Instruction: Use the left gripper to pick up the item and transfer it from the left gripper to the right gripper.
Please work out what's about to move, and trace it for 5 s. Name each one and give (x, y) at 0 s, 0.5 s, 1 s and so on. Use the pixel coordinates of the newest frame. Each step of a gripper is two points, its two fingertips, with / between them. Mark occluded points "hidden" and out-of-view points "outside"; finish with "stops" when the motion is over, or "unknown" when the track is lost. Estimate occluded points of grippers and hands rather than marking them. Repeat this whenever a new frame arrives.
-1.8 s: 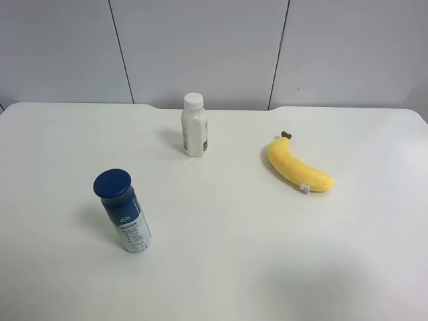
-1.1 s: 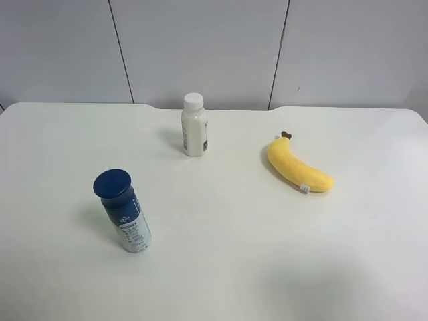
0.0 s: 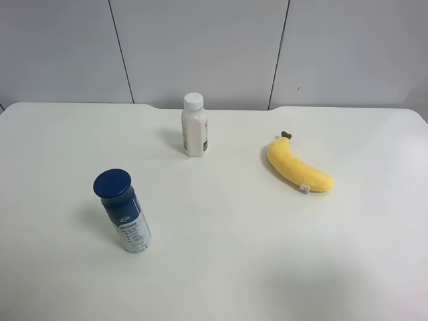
left gripper: outside (26, 199)/(1, 157) (82, 201)/(35, 149) (118, 205)/(82, 168) (140, 206)/(106, 175) (144, 205)/(110, 175) (143, 216)/(109, 184) (145, 222)/(110, 190) (143, 224)/(113, 195) (137, 218)/(118, 198) (141, 213)/(120, 194)

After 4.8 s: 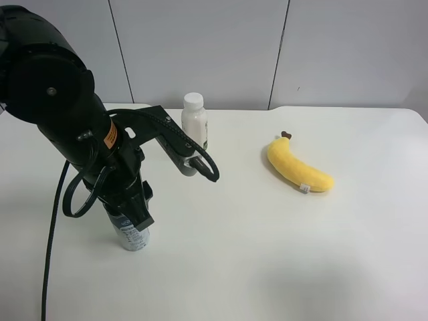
blue and white bottle: (121, 210) (133, 206) (145, 202) (156, 203) (168, 209) (193, 189) (203, 166) stops
left gripper: (136, 217)/(118, 198) (151, 204)/(125, 185) (166, 191)/(133, 171) (181, 187)/(141, 166) (193, 190)/(148, 170) (211, 161)/(165, 151) (219, 132)/(172, 129) (220, 125)/(172, 124) stops

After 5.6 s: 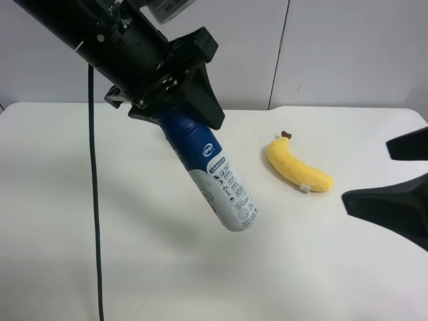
blue and white bottle: (204, 165) (204, 165) (204, 165) (204, 165) (206, 164) (209, 161) (211, 158) stops
left gripper: (221, 126)/(173, 127) (221, 126)/(173, 127) (221, 126)/(173, 127) (222, 126)/(173, 127) (225, 125)/(175, 126) (233, 117)/(174, 126) (242, 110)/(174, 126) (240, 98)/(165, 118) (163, 52)/(91, 50) outside outside
right gripper: (344, 203)/(388, 149) (265, 202)/(307, 148) (224, 206)/(263, 150) (212, 212)/(250, 156) (207, 215)/(243, 163) (210, 212)/(243, 168) (214, 208)/(242, 172) (217, 206)/(242, 176) stops

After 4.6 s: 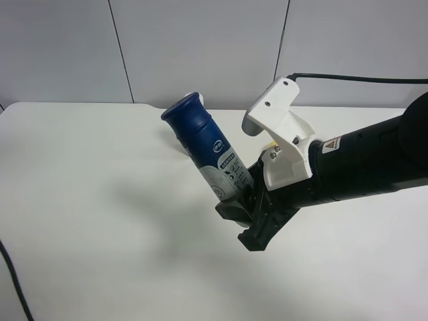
blue and white bottle: (211, 159) (211, 159) (211, 159) (211, 159) (211, 159) (218, 147) (224, 136) (243, 124) (317, 106) (384, 103) (396, 130)
right gripper: (217, 209)/(241, 179) (217, 209)/(241, 179) (217, 209)/(241, 179) (217, 209)/(241, 179) (217, 209)/(241, 179) (222, 197)/(248, 172) (227, 185)/(254, 164) (244, 171)/(274, 155) (310, 149)/(346, 135) (370, 140)/(407, 129) (383, 160)/(417, 151)

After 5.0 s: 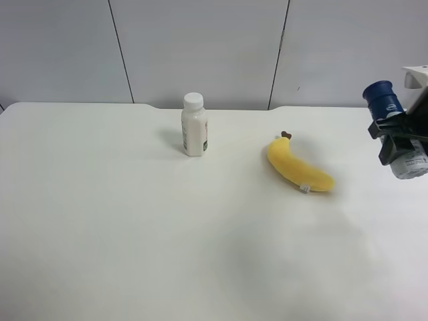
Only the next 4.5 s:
blue and white bottle: (396, 130) (390, 152) (385, 175) (381, 188) (380, 191) stops
right gripper: (383, 160)/(417, 151) (379, 181)/(411, 173) (375, 202)/(405, 194) (364, 208)/(412, 204) (367, 198)/(424, 195) (392, 175)/(427, 172) (411, 152)/(427, 150) outside outside outside

